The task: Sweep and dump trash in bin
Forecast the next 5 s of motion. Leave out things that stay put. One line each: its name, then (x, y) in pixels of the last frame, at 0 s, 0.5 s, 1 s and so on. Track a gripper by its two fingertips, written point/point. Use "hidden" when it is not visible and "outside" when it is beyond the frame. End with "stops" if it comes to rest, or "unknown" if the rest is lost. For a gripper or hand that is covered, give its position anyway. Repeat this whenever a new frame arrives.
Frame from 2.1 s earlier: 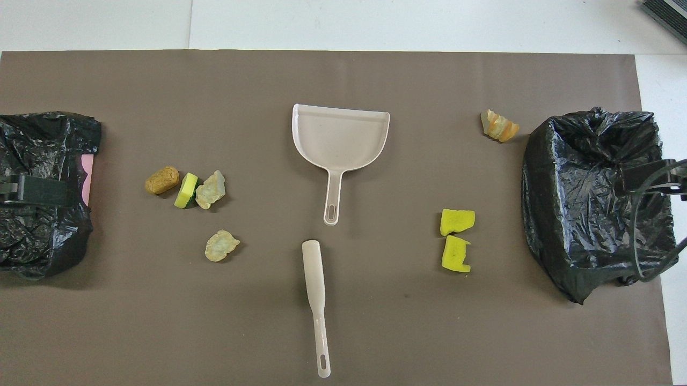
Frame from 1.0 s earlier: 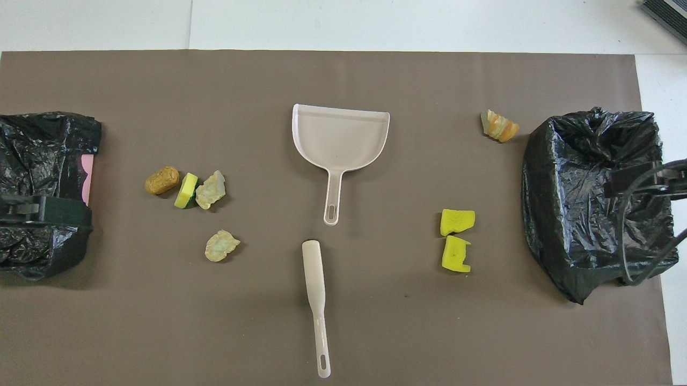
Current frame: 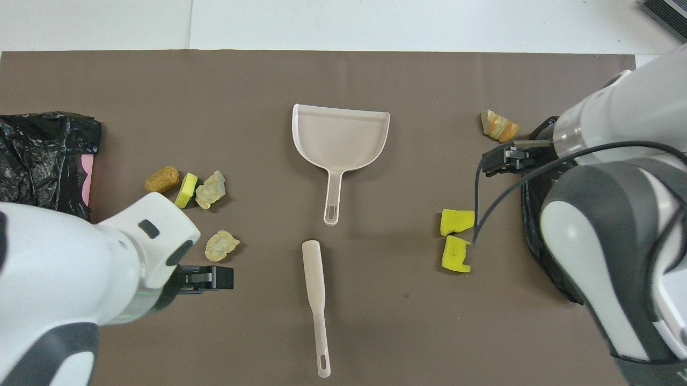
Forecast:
beige dustpan: (340, 145) (340, 145) (340, 145) (340, 145) (339, 146) (341, 135) (343, 120) (345, 148) (355, 207) (350, 209) (339, 212)
beige hand brush: (317, 305) (317, 305) (317, 305) (317, 305) (313, 305) (256, 279) (177, 244) (130, 204) (113, 176) (127, 186) (197, 221)
brown oval bread roll: (162, 180) (162, 180) (162, 180) (162, 180) (162, 180) (162, 180) (162, 180) (162, 180) (162, 180) (163, 181) (222, 200)
yellow-green sponge piece: (188, 191) (188, 191) (188, 191) (188, 191) (188, 191) (188, 191) (188, 191) (188, 191) (188, 191) (189, 191) (230, 211)
pale ridged croissant piece: (210, 190) (210, 190) (210, 190) (210, 190) (210, 190) (210, 190) (210, 190) (210, 190) (210, 190) (211, 190) (249, 198)
robot's left gripper: (283, 304)/(230, 309) (328, 329)/(284, 334) (339, 332)/(300, 337) (326, 338)/(314, 340) (317, 340)/(305, 341) (270, 334)/(257, 336) (173, 279)/(159, 280) (110, 226)/(96, 227) (111, 215)/(98, 214) (137, 236)/(125, 235) (199, 258)/(188, 256)
robot's right gripper: (475, 167)/(429, 167) (400, 176)/(358, 173) (358, 183)/(319, 181) (353, 187)/(324, 186) (347, 188)/(334, 188) (347, 181)/(334, 181) (375, 168)/(362, 172) (405, 193)/(397, 204) (406, 204)/(405, 217) (393, 208)/(392, 221) (391, 206)/(391, 219)

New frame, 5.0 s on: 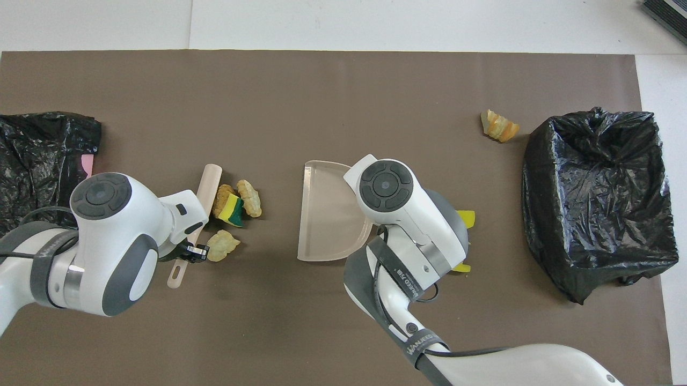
beige dustpan: (339, 212) (337, 212) (336, 212) (336, 212) (338, 222) (338, 224) (336, 224) (341, 216) (367, 200) (429, 192) (467, 183)
beige hand brush: (198, 221) (243, 232) (262, 248) (196, 281) (220, 278) (244, 271) (298, 272) (296, 272) (268, 274) (315, 301) (321, 307)
brown oval bread roll: (222, 200) (269, 211) (310, 217) (312, 218) (315, 228) (316, 230) (339, 231) (341, 225) (364, 212) (429, 201) (466, 194)
yellow-green sponge piece: (231, 211) (290, 216) (337, 229) (340, 229) (343, 239) (343, 241) (355, 239) (359, 229) (383, 215) (450, 205) (488, 197)
pale ridged croissant piece: (249, 198) (284, 190) (323, 190) (325, 190) (324, 198) (324, 200) (323, 200) (327, 194) (358, 176) (417, 166) (452, 158)
pale rounded pastry piece: (221, 246) hidden hidden (224, 248) (239, 242) (261, 235) (316, 233) (322, 231) (342, 217) (407, 211) (442, 205)
robot's left gripper: (200, 258)/(189, 256) (260, 272)/(250, 270) (268, 284)/(257, 283) (203, 316)/(190, 320) (229, 315)/(217, 319) (287, 301)/(276, 303) (317, 306)/(306, 306) (300, 305)/(288, 306) (279, 319)/(266, 320) (322, 342)/(310, 343) (331, 343)/(320, 344)
robot's right gripper: (391, 206)/(390, 219) (389, 206)/(389, 218) (389, 206)/(389, 218) (390, 205)/(390, 218) (392, 210)/(393, 223) (392, 211)/(393, 224) (391, 211)/(392, 224) (397, 205)/(397, 218) (432, 194)/(431, 208) (501, 177)/(503, 192) (596, 165)/(598, 181)

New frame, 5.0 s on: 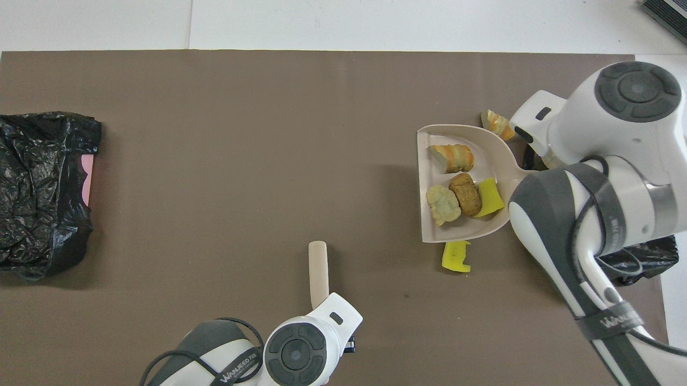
beige dustpan: (467, 183) (583, 181) (622, 193) (662, 201) (676, 203) (684, 203) (679, 202) (651, 196) (605, 186) (522, 147) (483, 138)
brown oval bread roll: (466, 194) (572, 192) (593, 204) (596, 213) (597, 221) (598, 225) (598, 225) hidden hidden hidden hidden
yellow-green sponge piece: (488, 197) (595, 194) (618, 204) (637, 213) (659, 216) (676, 215) (654, 202) hidden hidden hidden hidden
pale ridged croissant piece: (452, 158) (555, 155) (581, 169) (586, 181) (587, 180) (587, 179) (587, 179) hidden hidden hidden hidden
pale rounded pastry piece: (442, 205) (549, 203) (564, 217) (574, 225) (574, 225) (574, 225) (574, 225) hidden hidden hidden hidden
robot's left gripper: (331, 343)/(320, 344) (336, 340)/(318, 342) (327, 311)/(287, 321) (267, 258)/(227, 273) (200, 251)/(158, 259) (150, 242)/(104, 245) (108, 229)/(52, 232) (74, 227)/(10, 230) (82, 227)/(18, 229) (81, 222)/(18, 225) (75, 208)/(11, 210)
robot's right gripper: (597, 165)/(599, 181) outside outside outside outside outside outside outside (655, 187)/(649, 203) (576, 183)/(566, 195) (479, 181)/(465, 187)

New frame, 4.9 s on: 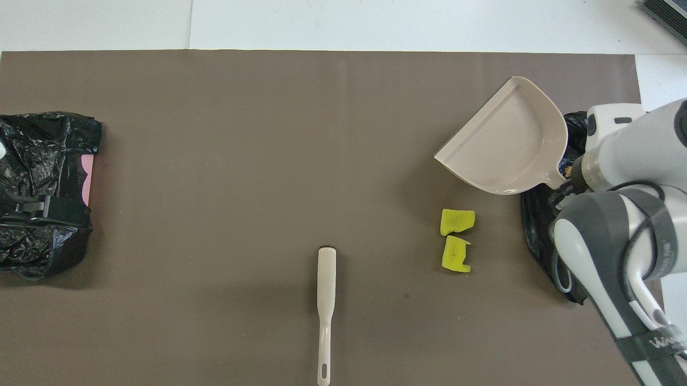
beige dustpan: (511, 142) (414, 128) (370, 142) (355, 145) (342, 145) stops
robot's left gripper: (76, 208)/(11, 211) (75, 210)/(11, 213) (76, 214)/(11, 216) (67, 212)/(1, 213) (65, 206)/outside stops
robot's right gripper: (505, 182)/(492, 189) (419, 188)/(405, 189) (374, 196)/(361, 195) (350, 192)/(337, 191) (358, 183)/(324, 180) (366, 194)/(325, 191) (371, 246)/(327, 243) (357, 303)/(314, 299) (351, 332)/(310, 329) (348, 336)/(312, 334) (339, 338)/(321, 337)

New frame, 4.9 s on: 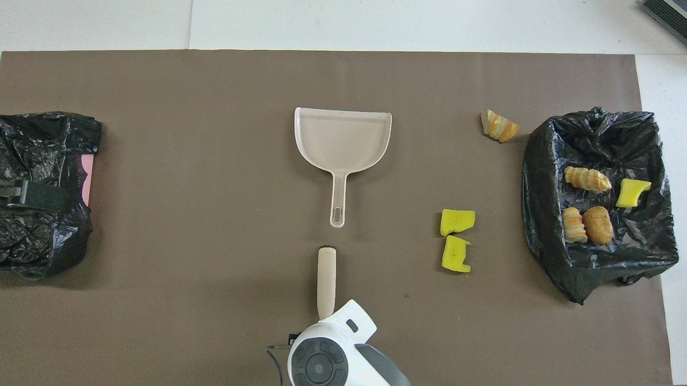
beige dustpan: (342, 147) (342, 147) (342, 147) (342, 147) (342, 147) (342, 147) (342, 147) (342, 147) (342, 147) (339, 147) (327, 144)
beige hand brush: (325, 311) (328, 312) (337, 314) (376, 302) (434, 263) (484, 211) (514, 176) (516, 164) (489, 174) (479, 191) (491, 218)
golden striped croissant piece: (499, 125) (499, 125) (499, 125) (499, 125) (499, 125) (499, 125) (498, 125) (488, 127) (458, 137) (433, 162) (426, 174)
robot's left gripper: (64, 206)/outside (64, 206)/outside (64, 206)/outside (64, 199)/outside (133, 178)/(72, 178) (228, 173)/(173, 180) (296, 180)/(249, 186) (345, 186)/(303, 192) (358, 198)/(319, 202) (343, 201)/(329, 202) (311, 196)/(297, 192)
robot's right gripper: (343, 338)/(317, 337) (336, 338)/(325, 337) (338, 340)/(327, 340) (373, 328)/(361, 325) (433, 293)/(421, 290) (494, 230)/(482, 229) (539, 186)/(526, 187) (533, 178)/(521, 180) (500, 190)/(490, 194) (494, 217)/(484, 223) (517, 243)/(506, 249)

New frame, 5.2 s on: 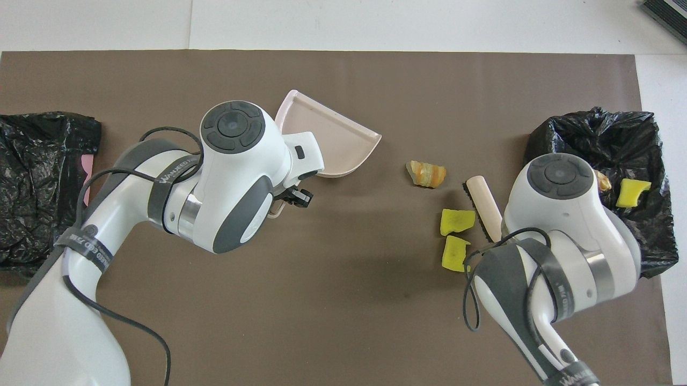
beige dustpan: (320, 143) (301, 171) (301, 205) (309, 215) (317, 219) (317, 218) (317, 217) stops
beige hand brush: (500, 235) (494, 276) (468, 292) (438, 265) (401, 241) (418, 213) (464, 182) (451, 191) (375, 217) (346, 230) (347, 228)
golden striped croissant piece: (426, 174) (426, 174) (426, 174) (421, 165) (416, 154) (416, 154) (416, 154) (411, 153) (349, 167) (321, 178) (326, 173)
yellow sponge piece: (457, 221) (457, 221) (456, 219) (435, 194) (412, 174) (405, 174) (402, 176) (399, 175) (353, 195) (313, 214) (308, 217)
notched yellow sponge piece: (455, 254) (455, 254) (450, 250) (422, 223) (384, 201) (385, 200) (394, 205) (394, 205) (352, 211) hidden (335, 232)
robot's left gripper: (291, 198)/(278, 191) (238, 206)/(230, 194) (233, 228)/(228, 215) (245, 242)/(242, 229) (255, 247)/(251, 234) stops
robot's right gripper: (519, 259)/(507, 263) (502, 304)/(489, 303) (469, 320)/(457, 317) (442, 289)/(431, 287) (404, 269)/(392, 267) (407, 246)/(395, 245) (475, 205)/(463, 208) (471, 204)/(461, 208) (399, 232)/(389, 236) (359, 253)/(349, 257) (362, 250)/(350, 252)

